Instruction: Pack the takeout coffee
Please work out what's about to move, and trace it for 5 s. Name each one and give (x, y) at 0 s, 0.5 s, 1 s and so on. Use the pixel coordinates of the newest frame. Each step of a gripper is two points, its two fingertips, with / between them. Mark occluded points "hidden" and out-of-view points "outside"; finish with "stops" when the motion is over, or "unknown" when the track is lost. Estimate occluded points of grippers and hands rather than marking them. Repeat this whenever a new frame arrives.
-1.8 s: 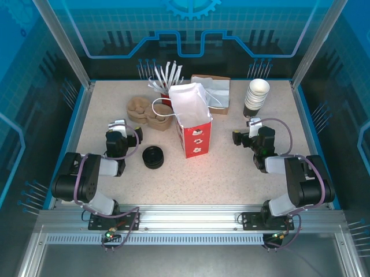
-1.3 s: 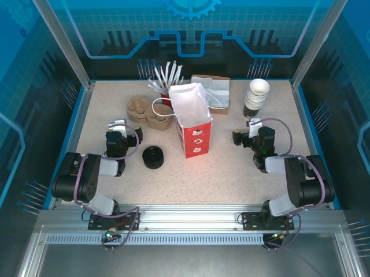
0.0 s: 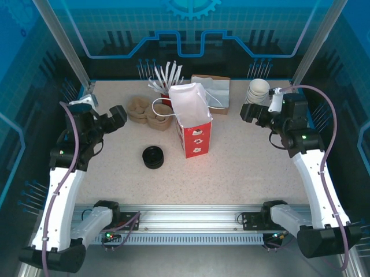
green paper cup: (258, 91) hidden (258, 91) (258, 91) (258, 91) (258, 91) (257, 90) (258, 88) (263, 82) (249, 109) (221, 157)
robot's left gripper: (99, 119)/(120, 110) (130, 120)/(150, 113) (141, 123)/(160, 118) (141, 123)/(160, 118) (142, 124)/(160, 118) (142, 124)/(161, 118) (142, 124)/(161, 118) (142, 125)/(160, 119) (136, 128)/(156, 122) (131, 143)/(151, 136) (131, 157)/(149, 148)
robot's right gripper: (244, 108)/(263, 111) (220, 106)/(236, 106) (242, 86)/(260, 89) (261, 88)/(273, 92) (265, 86)/(274, 90) (265, 86)/(270, 89) (267, 88)/(268, 88) (270, 84)/(270, 84) (282, 72)/(282, 72) (264, 111)/(264, 111) (232, 157)/(232, 157)

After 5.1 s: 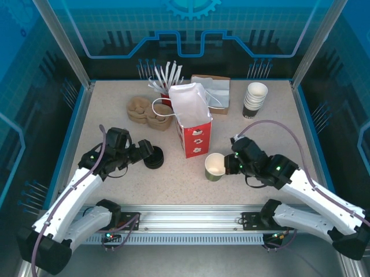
green paper cup: (215, 167) (201, 170) (193, 173) stops
black plastic lid: (153, 155) (153, 155) (153, 155) (153, 155) (153, 155) (153, 155) (152, 154) (150, 154) (153, 159) (160, 163) (169, 163)
robot's left gripper: (131, 158)/(149, 149) (133, 160)/(150, 151) (135, 161)/(150, 153) (140, 160)/(147, 157) (142, 159)/(146, 157) (142, 159)/(146, 158) (143, 158)/(145, 157) (142, 156)/(144, 155) (140, 166)/(142, 166) (151, 165)/(153, 165) (159, 163)/(161, 163)
robot's right gripper: (227, 160)/(227, 160) (209, 164)/(209, 164) (203, 166)/(203, 166) (202, 166)/(202, 166) (202, 166)/(205, 166) (203, 167)/(210, 165) (203, 160)/(209, 159) (190, 154)/(199, 153) (168, 158)/(180, 155) (168, 161)/(180, 158) (174, 160)/(181, 158)

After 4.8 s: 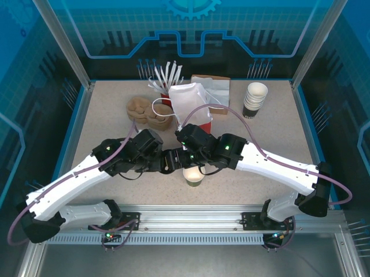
black plastic lid: (166, 163) (172, 162) (185, 160) (204, 159) (220, 161) (219, 167) (219, 168) (220, 169) (220, 169) (221, 168) (220, 164)
robot's left gripper: (158, 163)/(160, 163) (161, 162)/(163, 162) (161, 152)/(171, 153) (176, 144)/(185, 152) (192, 152)/(196, 167) (204, 158)/(205, 173) (209, 164)/(208, 177) (211, 167)/(210, 176) (212, 168)/(211, 174) (212, 168)/(212, 170) (212, 165)/(212, 166)
robot's right gripper: (170, 161)/(182, 158) (181, 159)/(183, 159) (193, 157)/(194, 157) (218, 158)/(219, 158) (229, 162)/(230, 162) (227, 168)/(228, 168) (227, 170)/(227, 171) (227, 171)/(227, 171) (228, 171)/(229, 171) (229, 170)/(231, 171) (236, 157)/(242, 160)

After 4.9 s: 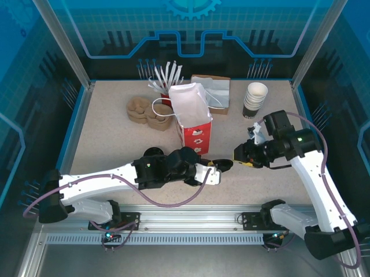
black plastic lid: (221, 166) (216, 159) (203, 156) (193, 163) (190, 167) (191, 169) (194, 170) stops
robot's left gripper: (212, 166)/(212, 168) (206, 159)/(207, 160) (195, 159)/(196, 161) (185, 164)/(185, 165) (181, 168)/(181, 168) (183, 169)/(185, 168) (184, 170)/(186, 170) (183, 173)/(187, 172) (182, 175)/(186, 174) (179, 175)/(186, 173) (179, 169)/(187, 168)
robot's right gripper: (233, 159)/(240, 162) (241, 153)/(248, 155) (239, 154)/(245, 154) (230, 156)/(234, 158) (221, 160)/(226, 162) (215, 163)/(220, 166) (208, 164)/(214, 167) (205, 165)/(211, 168) (204, 167)/(210, 170) stops

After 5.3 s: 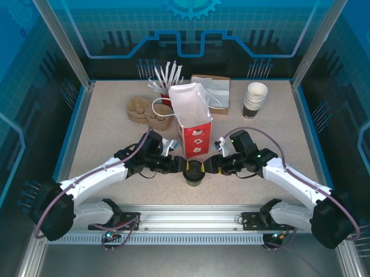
robot's left gripper: (180, 169)/(188, 168) (182, 168)/(189, 167) (183, 168)/(189, 167) (184, 167)/(189, 166) (184, 167)/(189, 166) (184, 167)/(189, 167) (184, 167)/(189, 167) (184, 167)/(189, 167) (181, 167)/(188, 166) (177, 161)/(190, 164) (178, 165)/(196, 174)
robot's right gripper: (202, 169)/(210, 170) (201, 169)/(208, 171) (200, 168)/(207, 170) (200, 168)/(207, 170) (200, 169)/(206, 170) (200, 169)/(206, 171) (200, 170)/(205, 171) (201, 168)/(206, 170) (201, 166)/(209, 169) (204, 162)/(212, 163) (214, 159)/(223, 160)

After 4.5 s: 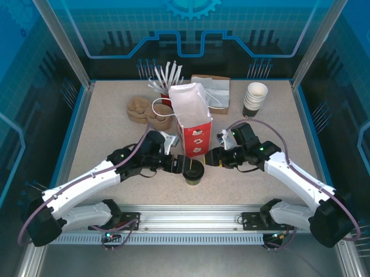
green paper cup: (193, 173) (193, 173) hidden hidden (193, 173) (184, 170) (174, 166) (170, 165) stops
black plastic lid: (193, 170) (193, 170) (193, 170) hidden hidden hidden (169, 162) stops
robot's left gripper: (177, 161)/(190, 164) (178, 165)/(196, 174) (184, 164)/(203, 175) (184, 164)/(203, 175) (185, 164)/(202, 174) (183, 164)/(199, 173) (162, 159)/(179, 165) (158, 158)/(179, 164) (153, 147)/(176, 153) (140, 132)/(163, 135) (133, 122)/(153, 116)
robot's right gripper: (204, 162)/(212, 163) (214, 159)/(223, 160) (218, 160)/(228, 162) (220, 160)/(229, 162) (222, 161)/(231, 163) (223, 161)/(232, 164) (224, 161)/(233, 163) (225, 161)/(233, 163) (231, 149)/(240, 153) (233, 133)/(242, 137) (229, 119)/(237, 123)

